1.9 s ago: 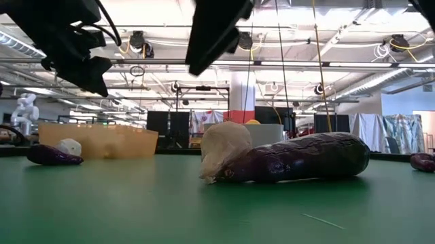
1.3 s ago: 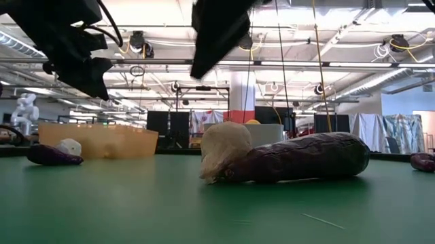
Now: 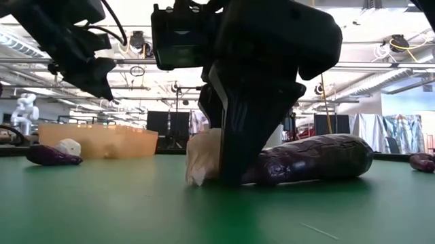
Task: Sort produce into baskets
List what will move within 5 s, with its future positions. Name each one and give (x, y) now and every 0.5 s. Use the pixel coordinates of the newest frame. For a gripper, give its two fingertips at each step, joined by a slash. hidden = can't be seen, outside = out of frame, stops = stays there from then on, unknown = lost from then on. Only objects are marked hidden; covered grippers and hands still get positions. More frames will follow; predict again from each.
large papery garlic bulb: (214, 155) (213, 155) (214, 155) (176, 134) (137, 114) (117, 111) (120, 127) hidden hidden hidden hidden
robot's left gripper: (102, 96)/(112, 99) (102, 96)/(112, 99) (102, 96)/(112, 99) (102, 96)/(112, 98) (90, 83)/(104, 87) (79, 84)/(93, 90) (78, 85)/(93, 91) (85, 90)/(99, 96) (142, 96)/(148, 86) (150, 45)/(153, 23) (99, 69)/(109, 54)
robot's right gripper: (224, 185)/(212, 176) (202, 155)/(196, 155) (211, 153)/(206, 153) (131, 102)/(136, 100) (116, 81)/(126, 82) (110, 104)/(121, 104) (111, 106)/(129, 107) (168, 101)/(178, 101) (241, 92)/(242, 93) (313, 77)/(298, 74) (294, 62)/(291, 62)

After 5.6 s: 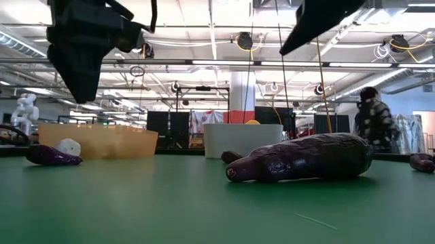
white garlic bulb: (68, 149) (69, 149) (69, 150) (71, 150) (72, 150) (80, 136) hidden hidden hidden hidden hidden
robot's left gripper: (80, 102)/(87, 99) (75, 118)/(78, 121) (59, 141)/(57, 147) (61, 158)/(60, 165) (68, 159)/(65, 165) (71, 158)/(68, 161) (105, 97)/(106, 97) (107, 104)/(110, 105) (109, 103)/(117, 106) (113, 98)/(118, 90) (64, 72)/(35, 45)
robot's right gripper: (282, 53)/(280, 55) (282, 48)/(281, 56) (281, 49)/(282, 58) (286, 62)/(286, 69) (283, 58)/(283, 67) (280, 55)/(281, 65) (276, 51)/(278, 62) (267, 40)/(270, 54) (269, 43)/(272, 56) (268, 42)/(272, 56) (266, 54)/(271, 66)

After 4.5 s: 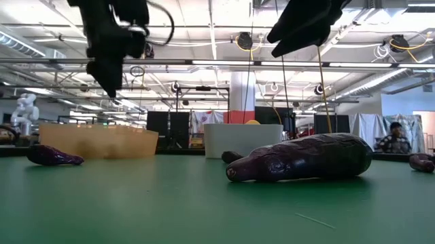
small garlic bulb: hidden hidden hidden hidden hidden hidden hidden hidden (132, 73) (125, 87) (119, 102)
robot's left gripper: (113, 98)/(118, 90) (64, 72)/(35, 45) outside outside outside outside outside outside (106, 74)/(92, 73) (126, 90)/(128, 92) (116, 105)/(122, 108)
robot's right gripper: (268, 42)/(272, 56) (266, 54)/(271, 66) (261, 40)/(261, 62) (261, 41)/(261, 62) (260, 40)/(259, 60) (259, 38)/(258, 59) (258, 38)/(258, 59) (257, 36)/(257, 58) (255, 33)/(256, 56) stops

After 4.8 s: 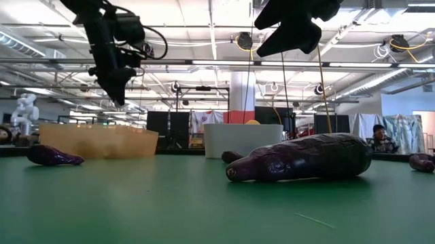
robot's left gripper: (118, 103)/(122, 104) (117, 104)/(124, 107) (174, 70)/(178, 59) (176, 55)/(177, 47) (176, 40)/(177, 33) (176, 41)/(177, 34) stops
robot's right gripper: (256, 28)/(258, 54) (251, 35)/(256, 58) (249, 48)/(254, 66) (268, 42)/(255, 62) (305, 50)/(276, 69) (338, 131)/(290, 131) (343, 175)/(296, 164) (307, 124)/(289, 127) (305, 50)/(295, 60) (326, 151)/(292, 145) (343, 183)/(305, 172)

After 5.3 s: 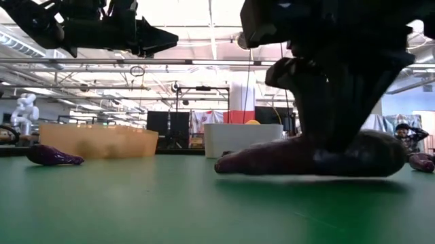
large wrinkled purple eggplant: (316, 155) (336, 142) (360, 144) hidden hidden hidden hidden hidden hidden hidden hidden
robot's left gripper: (176, 42)/(177, 37) (176, 42)/(177, 37) (176, 42)/(177, 37) (176, 42)/(177, 37) (176, 43)/(177, 38) (176, 42)/(177, 37) (177, 44)/(177, 39) (173, 62)/(174, 58) (143, 51)/(144, 44) (143, 52)/(145, 45) (145, 54)/(147, 48)
robot's right gripper: (335, 150)/(312, 149) (342, 136)/(326, 137) (376, 136)/(357, 139) (411, 58)/(396, 69) outside outside outside (358, 84)/(372, 85) (225, 110)/(240, 117) (219, 153)/(234, 153) (225, 163)/(235, 161)

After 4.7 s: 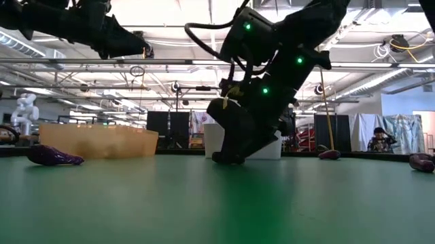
robot's right gripper: (222, 161)/(237, 160) (225, 162)/(231, 162) (242, 116)/(244, 119) (427, 59)/(420, 61) outside outside outside outside outside (397, 103)/(406, 102) (395, 125)/(412, 124)

